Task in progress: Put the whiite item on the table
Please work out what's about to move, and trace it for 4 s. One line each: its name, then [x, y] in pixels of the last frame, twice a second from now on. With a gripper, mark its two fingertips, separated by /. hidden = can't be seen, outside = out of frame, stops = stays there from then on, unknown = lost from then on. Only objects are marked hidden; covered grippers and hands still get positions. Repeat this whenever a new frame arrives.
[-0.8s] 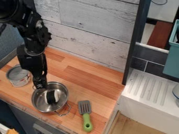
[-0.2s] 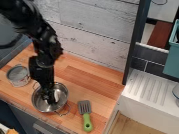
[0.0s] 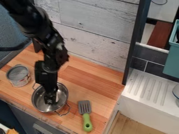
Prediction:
white and black toy sushi: [52, 97] [52, 98] [52, 97] [53, 84] [58, 68] [67, 66] [71, 70] stops
black robot gripper: [50, 104]/[53, 95] [51, 106]/[53, 96] [50, 104]/[53, 95] [51, 91]/[54, 83] [57, 75]/[60, 67] [66, 73]/[68, 66] [70, 76]/[72, 68] [69, 74]/[72, 65] [68, 69]/[71, 59]

